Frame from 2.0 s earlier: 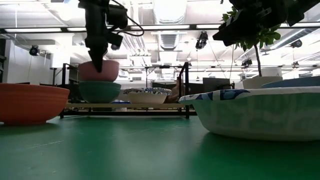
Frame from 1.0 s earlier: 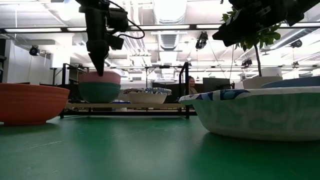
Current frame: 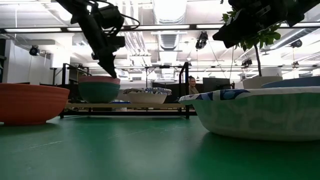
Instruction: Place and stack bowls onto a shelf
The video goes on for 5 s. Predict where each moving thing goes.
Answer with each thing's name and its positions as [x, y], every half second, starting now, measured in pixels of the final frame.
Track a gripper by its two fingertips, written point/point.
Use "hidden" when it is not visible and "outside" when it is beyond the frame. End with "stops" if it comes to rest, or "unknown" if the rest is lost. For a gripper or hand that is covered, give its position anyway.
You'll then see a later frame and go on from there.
white paper bowl with blue pattern: [266, 113] [266, 113] [266, 113] [266, 113] [266, 113] [266, 113] [266, 113] [265, 113] [264, 113] [231, 97] [176, 69]
robot's left gripper: [115, 77]/[115, 77] [115, 78]/[115, 78] [113, 75]/[113, 75] [113, 73]/[113, 73] [127, 30]/[127, 30] [109, 13]/[109, 13] [103, 7]/[103, 7] [103, 10]/[103, 10] [103, 9]/[103, 9] [103, 7]/[103, 7] outside
robot's right gripper: [214, 37]/[214, 37] [214, 37]/[214, 37] [214, 37]/[214, 37] [213, 36]/[213, 36] [203, 29]/[203, 29] [206, 65]/[206, 65] [219, 82]/[218, 83] [224, 96]/[216, 100] [223, 105]/[219, 107] [205, 85]/[205, 85] [162, 41]/[162, 41]

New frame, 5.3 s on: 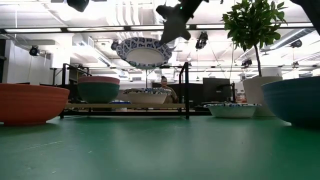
white paper bowl with blue pattern: [144, 53] [146, 72] [146, 87] [149, 91] stops
orange bowl: [27, 103] [27, 103] [27, 103] [27, 103] [27, 103] [27, 103] [27, 103] [27, 103] [27, 103] [44, 90] [82, 56]
robot's left gripper: outside outside outside outside outside [98, 32]/[98, 32] [53, 60]/[53, 60] [47, 75]/[51, 74] [44, 95]/[48, 95] [51, 91]/[51, 91] [92, 22]/[92, 22]
robot's right gripper: [160, 44]/[160, 44] [161, 63]/[161, 63] [159, 67]/[161, 68] [156, 63]/[157, 64] [159, 47]/[159, 47] [187, 40]/[187, 40] [199, 32]/[199, 32] [203, 43]/[203, 43] stops

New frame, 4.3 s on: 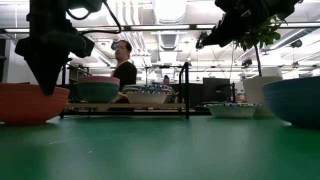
orange bowl: [27, 103] [70, 69] [102, 35] [105, 55] [101, 71] [100, 80] stops
robot's left gripper: [48, 94]/[49, 94] [70, 49]/[70, 49] [97, 26]/[97, 26] [103, 48]/[103, 48] [99, 66]/[99, 66] [99, 75]/[99, 75] [102, 72]/[102, 72] [116, 48]/[117, 47] [125, 25]/[125, 22] [121, 34]/[121, 32] [120, 36]/[120, 33]
robot's right gripper: [203, 43]/[203, 43] [203, 43]/[203, 43] [203, 43]/[203, 43] [203, 43]/[203, 43] [205, 47]/[205, 47] [205, 47]/[205, 47] [205, 47]/[205, 47] [205, 50]/[205, 50] [221, 84]/[221, 84] [224, 96]/[222, 95] [225, 108]/[224, 105]

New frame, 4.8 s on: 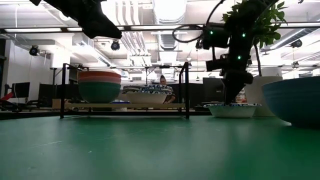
white paper bowl with blue pattern: [233, 110] [231, 106] [223, 94] [186, 58] [151, 56] [148, 76] [148, 81] [148, 86] [147, 89] stops
robot's left gripper: [120, 36]/[120, 33] [121, 35]/[120, 32] [121, 34]/[121, 32] [123, 30]/[123, 27] [111, 8]/[110, 4] [103, 5]/[101, 1] [103, 6]/[102, 2] [103, 5]/[102, 1] [103, 6]/[102, 2] stops
robot's right gripper: [225, 104]/[224, 102] [226, 108]/[225, 108] [222, 84]/[222, 84] [189, 26]/[189, 26] [153, 50]/[153, 50] [147, 73]/[147, 72] [147, 75]/[147, 75] [144, 75]/[145, 73] [153, 52]/[153, 55] [194, 48]/[198, 55] [280, 82]/[282, 81]

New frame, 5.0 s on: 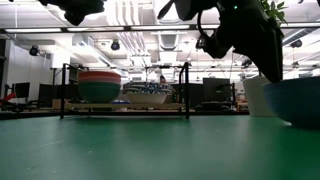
blue bowl: [303, 102] [298, 97] [270, 84] [168, 39] [127, 21] [118, 43] [112, 49] [106, 57] [100, 67] [100, 69] [100, 70]
robot's left gripper: [104, 8]/[102, 4] [104, 8]/[103, 5] [104, 8]/[103, 4] outside outside outside outside stops
robot's right gripper: [280, 82]/[282, 81] [279, 92]/[280, 91] [280, 79]/[280, 79] outside [131, 11]/[131, 11] [121, 39]/[121, 39] [112, 50]/[112, 50] [109, 53]/[110, 53] [108, 52]/[109, 51] [106, 37]/[106, 37] [99, 57]/[99, 57]

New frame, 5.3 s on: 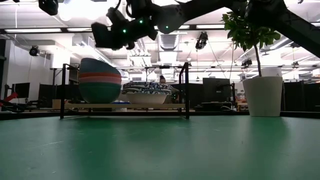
blue bowl: [100, 71] [100, 75] [100, 78] stops
robot's left gripper: outside outside outside outside [119, 8]/[121, 5] [125, 50]/[127, 49] [129, 64]/[132, 64] [130, 69]/[132, 69] [127, 47]/[128, 45] [100, 38]/[99, 36] [86, 26]/[82, 22]
robot's right gripper: [98, 46]/[98, 46] [95, 60]/[95, 60] [108, 30]/[108, 30] [142, 36]/[142, 36] [172, 24]/[172, 24] [179, 27]/[179, 27] [179, 26]/[179, 26] [179, 26]/[179, 26] [183, 34]/[183, 34] [204, 44]/[204, 44] [227, 48]/[227, 48]

